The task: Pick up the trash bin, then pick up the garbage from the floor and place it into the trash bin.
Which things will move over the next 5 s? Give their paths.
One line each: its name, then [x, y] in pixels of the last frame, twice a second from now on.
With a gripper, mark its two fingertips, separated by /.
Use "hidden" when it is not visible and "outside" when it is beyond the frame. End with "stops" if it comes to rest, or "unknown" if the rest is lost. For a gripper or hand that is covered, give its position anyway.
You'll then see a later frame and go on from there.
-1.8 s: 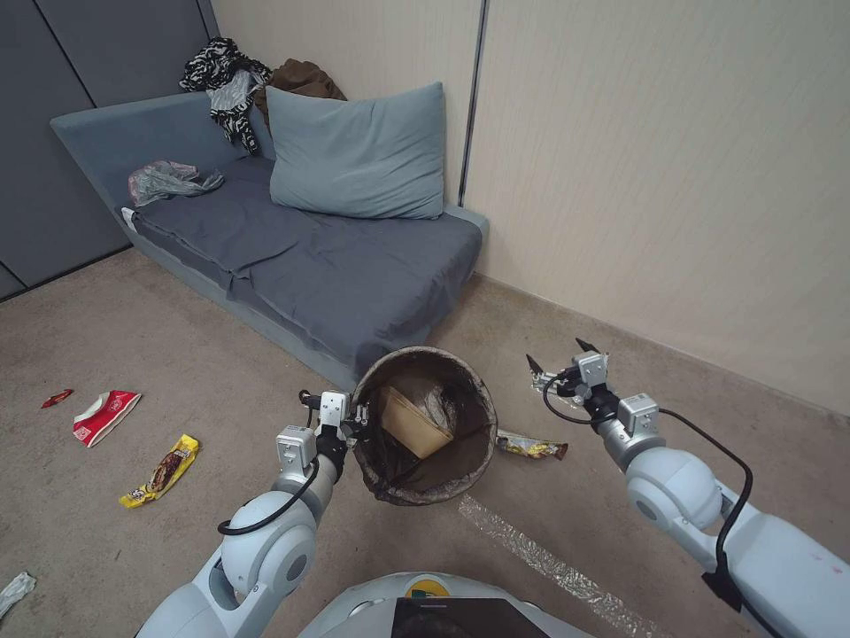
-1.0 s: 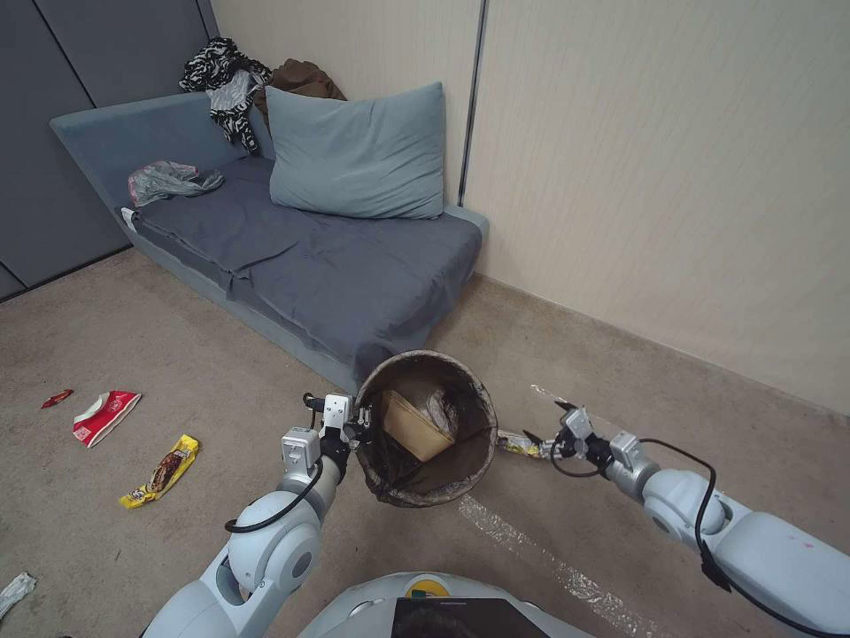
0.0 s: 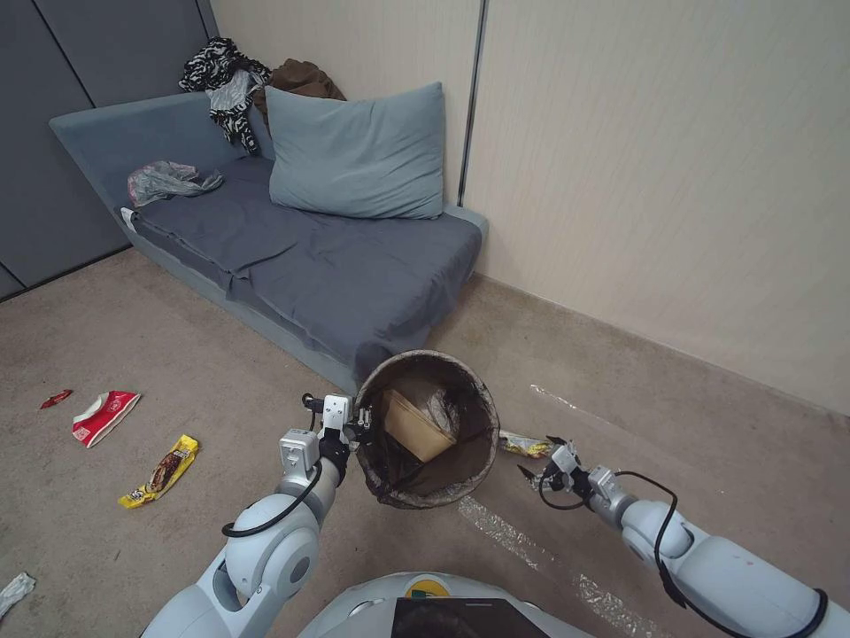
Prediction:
yellow and silver snack wrapper: [531, 445] [531, 445] [531, 445] [530, 445] [529, 441] [528, 436] [527, 431] [534, 402] [555, 326] [549, 259] [480, 274]
robot's right gripper: [547, 437]/[519, 465] [549, 435]/[520, 461] [549, 437]/[521, 462] [551, 436]/[524, 460] [550, 434]/[526, 456] [538, 439]/[530, 446] [533, 442]/[533, 442] [537, 416]/[537, 416] [556, 331]/[556, 332] [556, 272]/[556, 272] [526, 271]/[526, 271]

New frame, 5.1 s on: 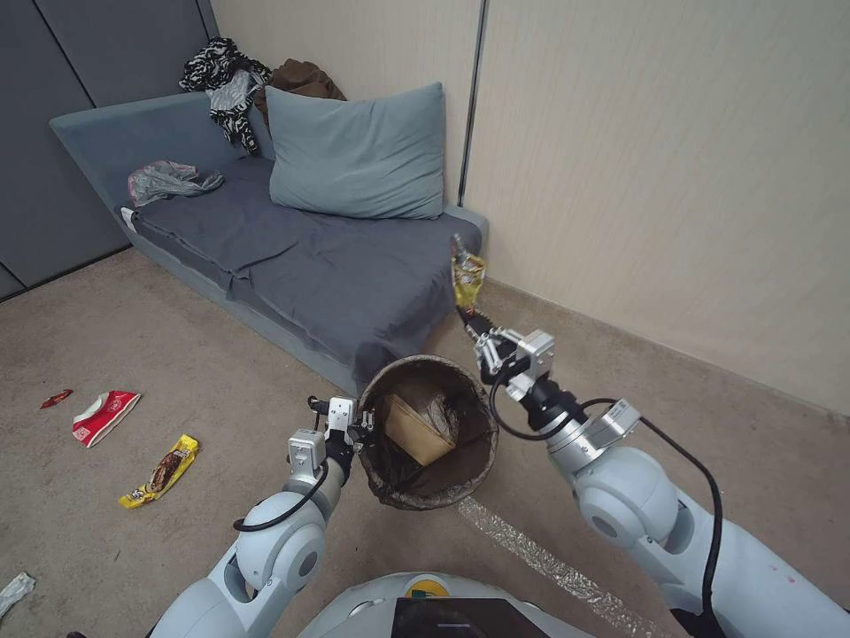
round trash bin with dark liner: [428, 432] [428, 431] [428, 428] [428, 429] [429, 429] [427, 429] [422, 427] [414, 424] [412, 423] stops
yellow and silver snack wrapper: [466, 276] [418, 336] [414, 373] [413, 406] [409, 432] [411, 433] [405, 431] [396, 427] [393, 426] stops
yellow ice cream wrapper with brown picture: [163, 473] [163, 473] [163, 473] [163, 473] [163, 473] [163, 473] [163, 473] [163, 473] [173, 465] [183, 458] [220, 433]
robot's left gripper: [376, 394]/[376, 394] [378, 395]/[378, 395] [377, 392]/[377, 392] [377, 392]/[378, 392] [378, 393]/[378, 393] [378, 393]/[379, 393] [372, 392]/[373, 392] [364, 389]/[365, 389] [362, 387]/[363, 387] [359, 388]/[360, 388] [356, 389]/[356, 389]
robot's right gripper: [510, 275]/[510, 275] [433, 342]/[433, 342] [414, 401]/[413, 401] [423, 412]/[420, 414] [435, 402]/[413, 421] [459, 364]/[416, 393] [601, 274]/[541, 276] [627, 324]/[565, 321] [607, 350]/[546, 348] [591, 354]/[532, 351] [583, 352]/[526, 349]

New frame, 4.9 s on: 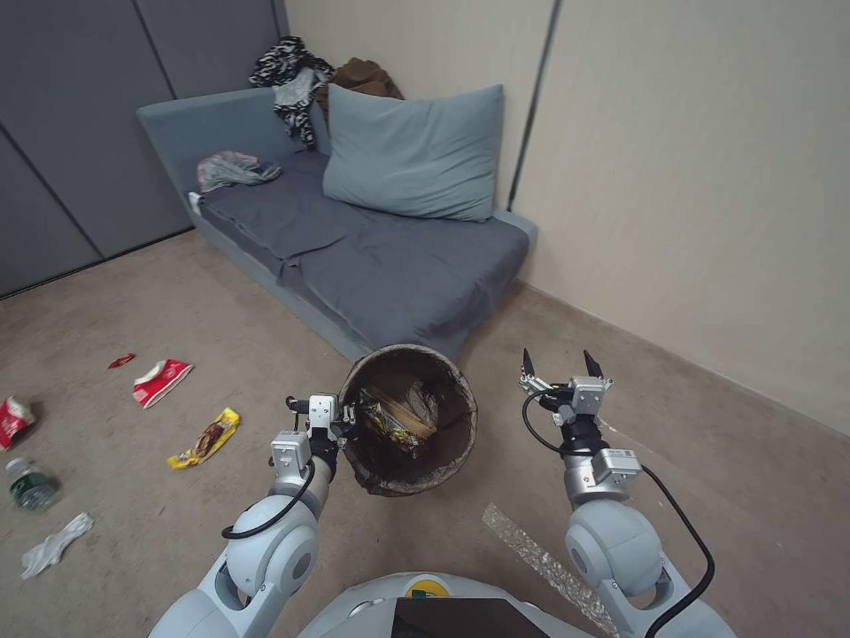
yellow ice cream wrapper with brown picture: [207, 440] [272, 403] [343, 379] [390, 378] [436, 377] [483, 376] [483, 376] [492, 414] [500, 453] [509, 498] [513, 516]

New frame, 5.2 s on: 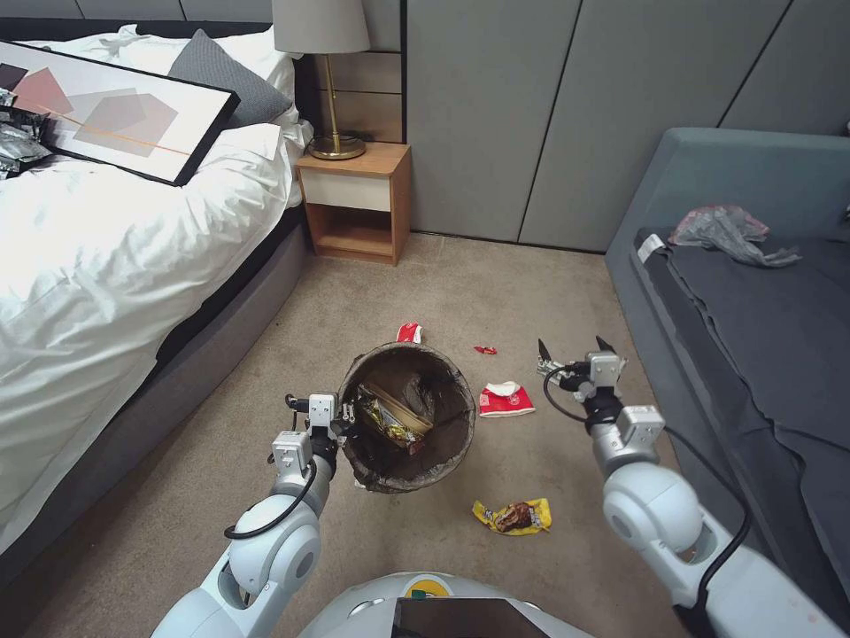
robot's right gripper: [596, 345]/[540, 343] [580, 335]/[535, 355] [552, 369]/[524, 403] [521, 404]/[501, 442] [524, 427]/[508, 469] [526, 449]/[512, 493] [516, 466]/[502, 510] [511, 478]/[497, 523] [500, 483]/[485, 526] [495, 489]/[480, 532] [490, 497]/[475, 539]

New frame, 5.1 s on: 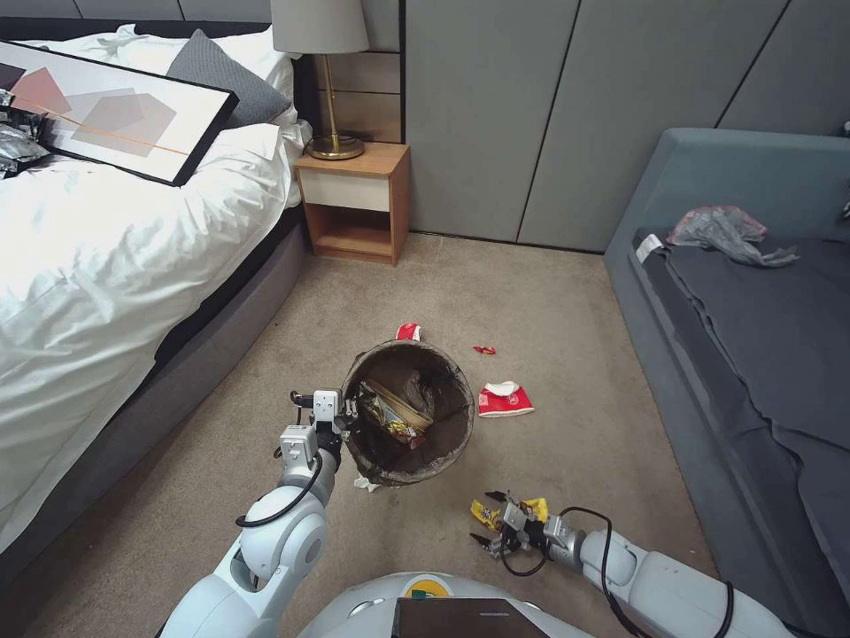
yellow ice cream wrapper with brown picture: [510, 514] [507, 520] [504, 514] [504, 485] [507, 383] [490, 338] [463, 338] [422, 404] [420, 416] [418, 416] [416, 442]
robot's right gripper: [489, 498]/[475, 539] [481, 507]/[472, 534] [479, 512]/[477, 516] [473, 489]/[473, 489] [483, 387]/[483, 387] [505, 259]/[505, 259] [431, 306]/[431, 306] [393, 374]/[393, 374] [391, 390]/[391, 390] [398, 382]/[386, 395] [413, 372]/[379, 407]

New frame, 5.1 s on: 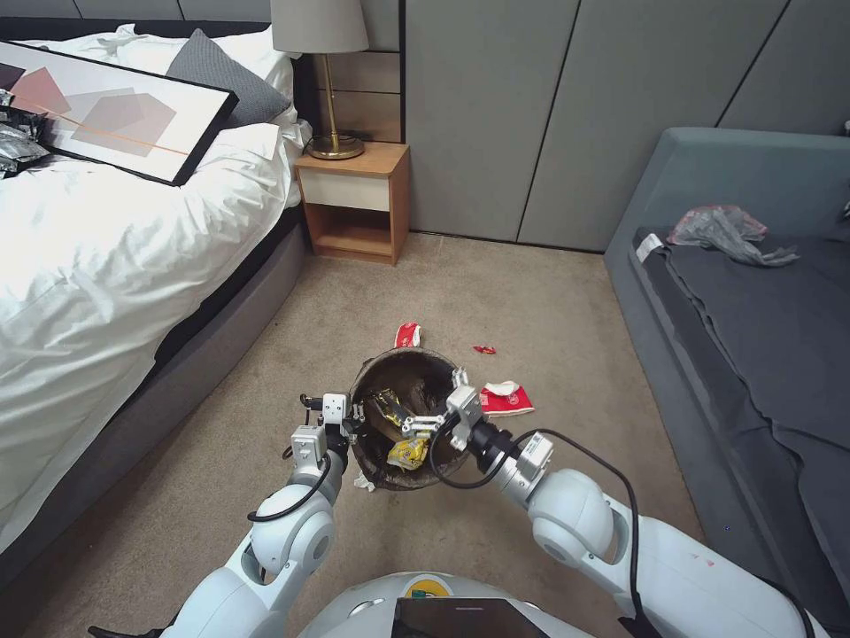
robot's right gripper: [419, 368]/[381, 407] [542, 286]/[487, 300] [624, 319]/[562, 321] [630, 365]/[568, 361] [622, 374]/[561, 369] [619, 367]/[559, 362] [618, 365]/[558, 360] [618, 367]/[558, 361] [614, 350]/[557, 354] [583, 352]/[539, 377] [571, 398]/[540, 432]

